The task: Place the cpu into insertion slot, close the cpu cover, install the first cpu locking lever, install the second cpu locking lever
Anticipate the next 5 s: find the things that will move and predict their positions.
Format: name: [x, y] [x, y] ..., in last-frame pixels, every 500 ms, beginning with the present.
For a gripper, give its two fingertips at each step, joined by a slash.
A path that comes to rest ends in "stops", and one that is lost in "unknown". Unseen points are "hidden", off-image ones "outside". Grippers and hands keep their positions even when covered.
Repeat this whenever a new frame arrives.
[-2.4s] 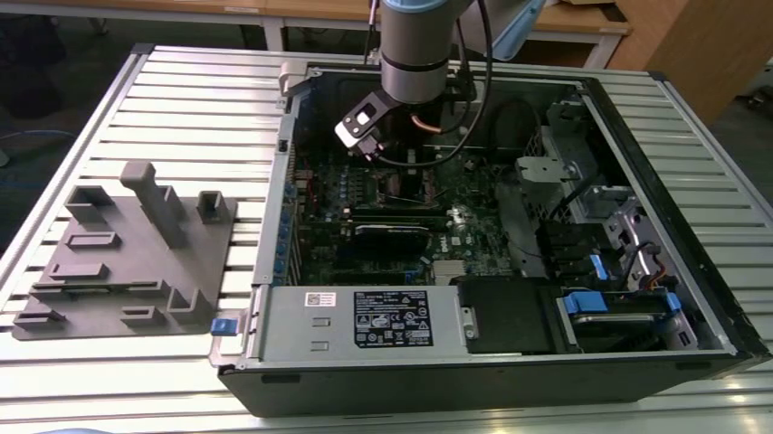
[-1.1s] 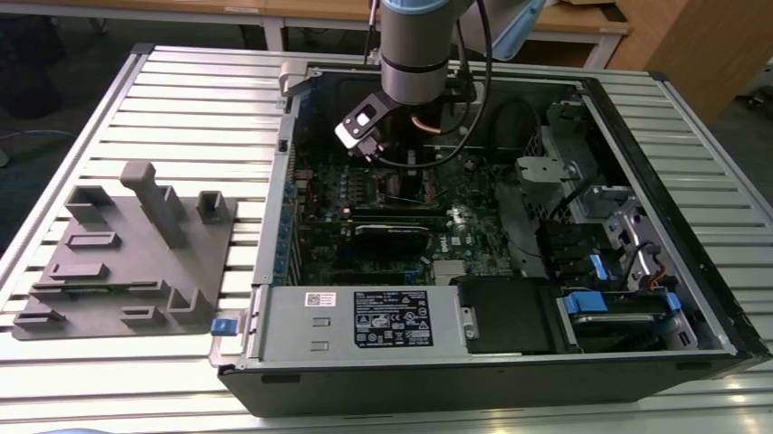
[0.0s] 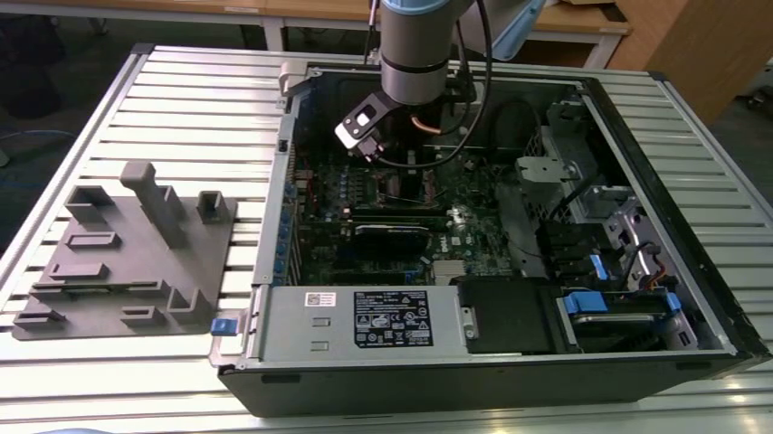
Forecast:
gripper: [409, 209]/[407, 184] [409, 210]/[407, 182] [409, 206]/[407, 178] [409, 205]/[407, 177] [409, 204]/[407, 178] [409, 201]/[408, 183] [409, 196]/[408, 189] stops

